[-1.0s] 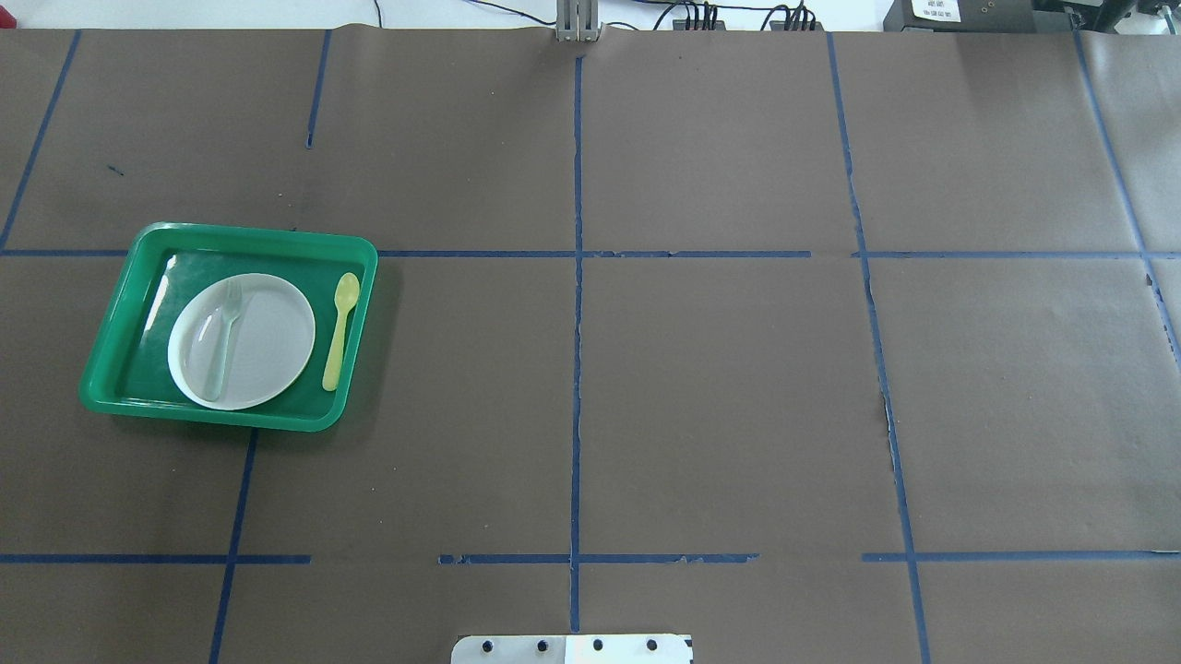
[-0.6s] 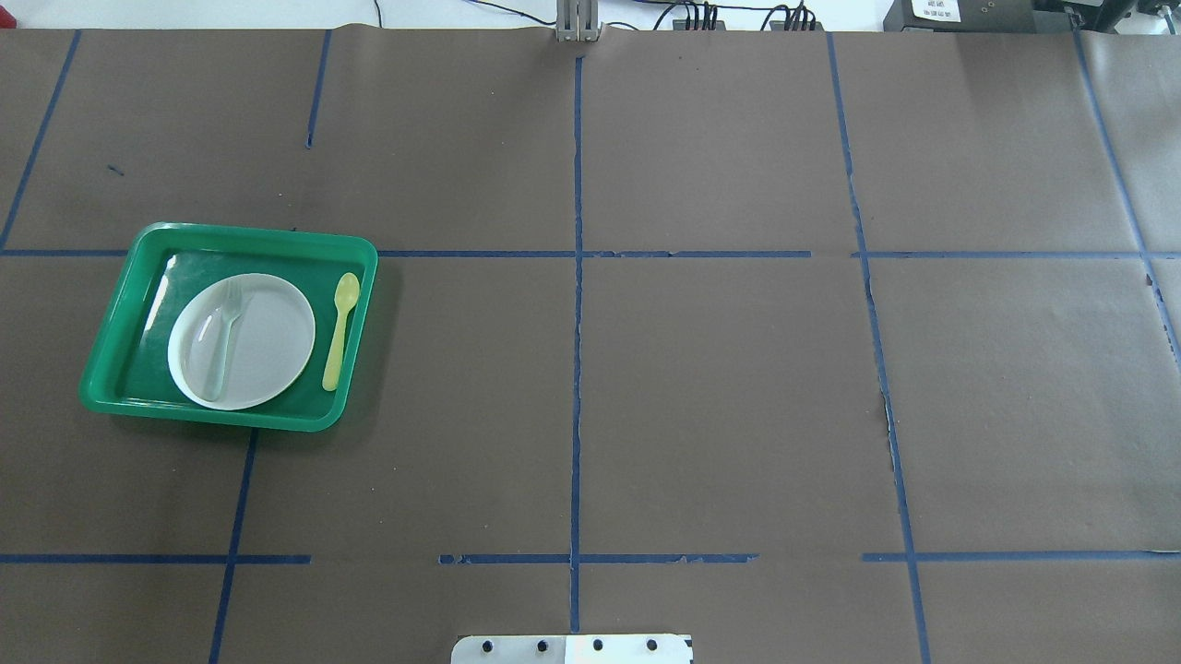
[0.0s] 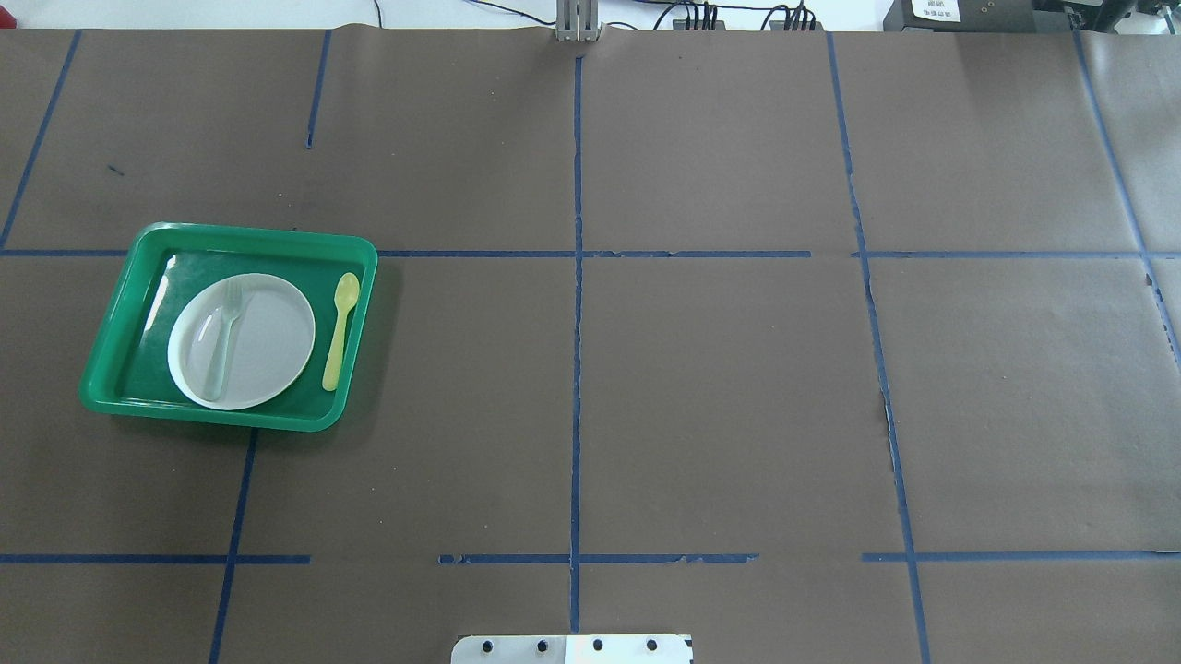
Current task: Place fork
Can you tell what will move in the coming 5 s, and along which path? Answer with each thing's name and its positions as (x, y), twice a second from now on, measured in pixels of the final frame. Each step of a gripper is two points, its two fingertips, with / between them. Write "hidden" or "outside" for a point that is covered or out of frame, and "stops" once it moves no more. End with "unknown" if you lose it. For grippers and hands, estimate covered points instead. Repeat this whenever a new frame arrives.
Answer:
pale green plastic fork: (223, 341) (223, 341) (223, 341) (223, 341) (223, 341) (223, 341) (223, 341) (226, 343) (214, 338) (165, 322) (140, 334)
robot's left gripper: outside outside/(29, 256) (108, 279)/(181, 283) (176, 316)/(244, 320) (191, 333)/(257, 338) (195, 337)/(254, 341) (204, 339)/(248, 343) (219, 342)/(233, 343) (214, 341)/(225, 342) (166, 322)/(178, 324) (133, 333)/(145, 335)

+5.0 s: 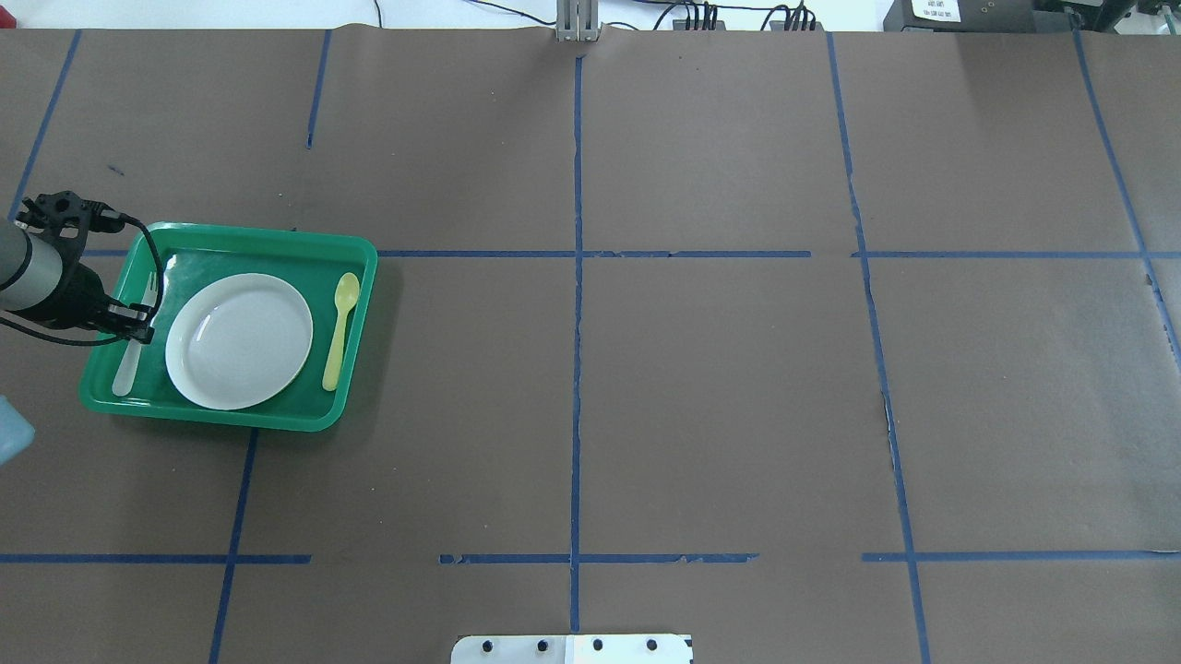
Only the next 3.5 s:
robot's left gripper: (134, 333)/(146, 335) (122, 333)/(151, 338) (60, 270)/(129, 283) outside outside outside outside outside

